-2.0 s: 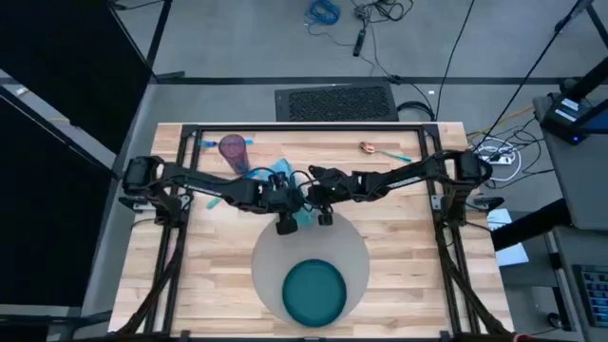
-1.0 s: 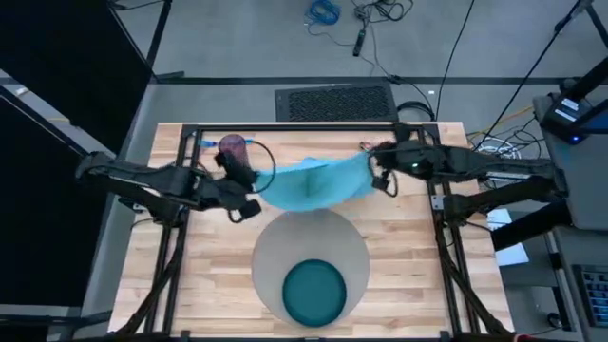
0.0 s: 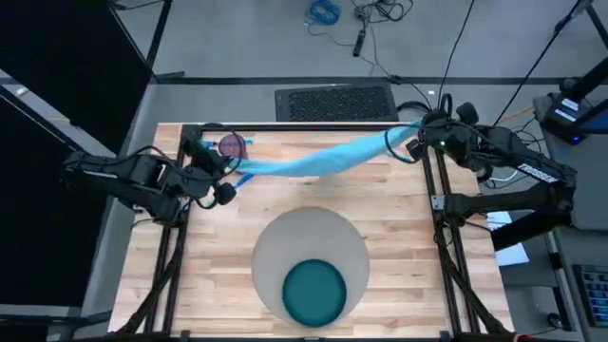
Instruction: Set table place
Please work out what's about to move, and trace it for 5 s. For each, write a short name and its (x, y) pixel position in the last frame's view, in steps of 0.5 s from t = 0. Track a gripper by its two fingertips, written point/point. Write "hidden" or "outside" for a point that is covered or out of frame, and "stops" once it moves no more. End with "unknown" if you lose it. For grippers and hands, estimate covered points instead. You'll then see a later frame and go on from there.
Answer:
light blue cloth napkin: (322, 159) (314, 192) (309, 206) (306, 213) (308, 213) (309, 214) (310, 214) (310, 214) (310, 214) (313, 210) (320, 204)
left gripper: (235, 168)/(236, 163) (235, 174)/(236, 169) (238, 184)/(239, 180) (242, 196)/(243, 190) (248, 207)/(250, 197) (253, 217)/(256, 203) (256, 222)/(258, 206) (256, 222)/(258, 206) (256, 222)/(258, 207) (256, 221)/(258, 210) (259, 221)/(260, 215)
right gripper: (422, 126)/(420, 123) (396, 192)/(395, 187) (382, 224)/(379, 215) (370, 239)/(364, 225) (351, 221)/(346, 205) (332, 203)/(327, 186) (324, 199)/(320, 181) (324, 203)/(321, 188) (323, 203)/(322, 196) (320, 194)/(319, 190) (328, 186)/(327, 182)

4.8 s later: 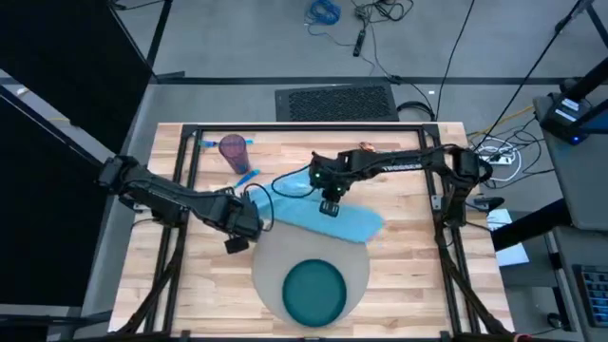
light blue cloth napkin: (316, 206) (326, 200) (334, 222) (335, 223) (336, 224) (336, 224) (336, 224) (336, 224) (336, 224) (336, 225) (336, 230)
right gripper: (317, 185)/(316, 181) (343, 186)/(342, 182) (363, 261)/(360, 257) (359, 250)/(355, 240) (355, 238)/(350, 223) (353, 257)/(347, 244) (354, 259)/(349, 249) (351, 253)/(347, 247) (351, 252)/(348, 247) (349, 261)/(346, 257) (341, 276)/(338, 272)

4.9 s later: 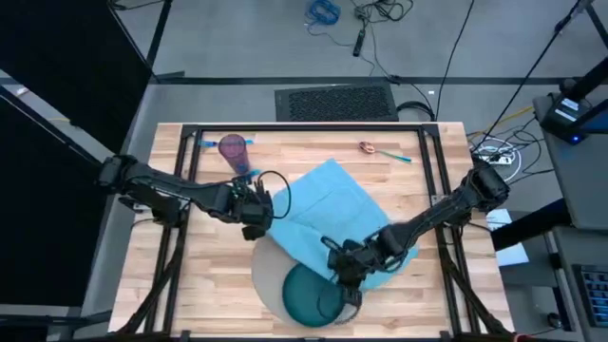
light blue cloth napkin: (336, 227) (336, 241) (335, 252) stops
left gripper: (266, 223)/(268, 210) (266, 223)/(268, 210) (266, 225)/(268, 211) (263, 233)/(266, 215) (256, 245)/(260, 225) (256, 246)/(259, 225) (256, 245)/(259, 225) (256, 245)/(259, 225) (256, 245)/(259, 225) (256, 244)/(259, 228) (257, 243)/(259, 232)
right gripper: (341, 270)/(338, 266) (341, 299)/(338, 295) (343, 321)/(339, 316) (349, 315)/(340, 302) (346, 302)/(336, 289) (341, 302)/(332, 289) (343, 309)/(333, 297) (340, 313)/(332, 302) (335, 311)/(328, 302) stops

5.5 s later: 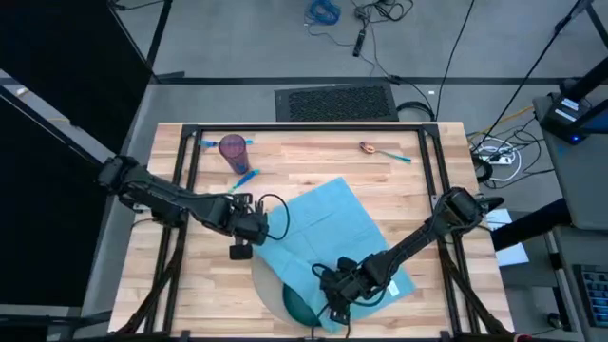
light blue cloth napkin: (334, 253) (334, 253) (334, 253) (336, 249) (336, 226) (335, 192) (337, 173) (338, 157) (330, 177) (321, 198) (320, 205)
left gripper: (257, 241)/(258, 237) (257, 241)/(258, 237) (257, 241)/(258, 237) (264, 234)/(265, 231) (265, 202)/(266, 198) (260, 155)/(260, 150) (264, 138)/(264, 133) (269, 128)/(269, 124) (262, 155)/(263, 150) (256, 181)/(257, 176) (261, 183)/(262, 179)
right gripper: (332, 308)/(328, 303) (330, 308)/(327, 304) (330, 304)/(327, 301) (337, 279)/(334, 275) (360, 230)/(358, 226) (389, 174)/(388, 169) (394, 150)/(393, 145) (392, 134)/(391, 129) (388, 172)/(388, 168) (385, 211)/(385, 206) (385, 226)/(386, 221)

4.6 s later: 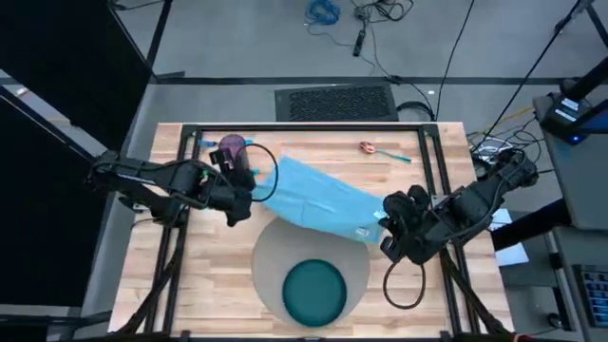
left gripper: (255, 186)/(256, 181) (263, 182)/(264, 179) (273, 174)/(274, 170) (282, 172)/(282, 168) (285, 173)/(285, 169) (287, 174)/(287, 170) (287, 176)/(287, 168) (288, 177)/(287, 167) (292, 178)/(289, 165) (295, 183)/(291, 168) (296, 204)/(295, 189)
right gripper: (384, 219)/(385, 214) (385, 228)/(386, 223) (379, 232)/(380, 227) (375, 228)/(375, 223) (378, 219)/(376, 214) (379, 213)/(376, 207) (380, 213)/(375, 204) (380, 214)/(373, 201) (381, 215)/(373, 202) (381, 217)/(373, 203) (377, 219)/(369, 205)

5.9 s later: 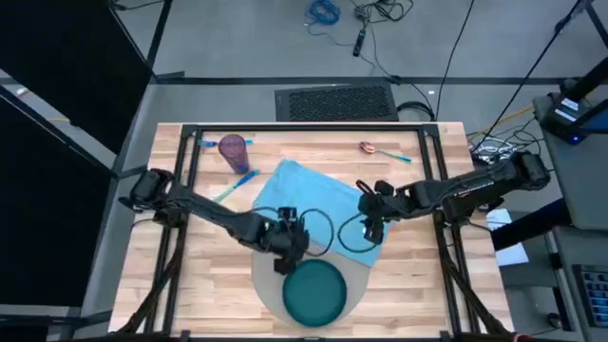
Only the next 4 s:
left gripper: (297, 243)/(300, 228) (301, 242)/(303, 226) (326, 250)/(329, 234) (337, 255)/(340, 237) (345, 260)/(349, 241) (343, 264)/(348, 245) (342, 265)/(347, 249) (343, 264)/(346, 251) (345, 264)/(348, 256)
right gripper: (369, 223)/(363, 208) (383, 223)/(373, 210) (386, 218)/(377, 204) (384, 211)/(376, 198) (382, 206)/(375, 194) (380, 208)/(374, 196) (379, 209)/(373, 198) stops

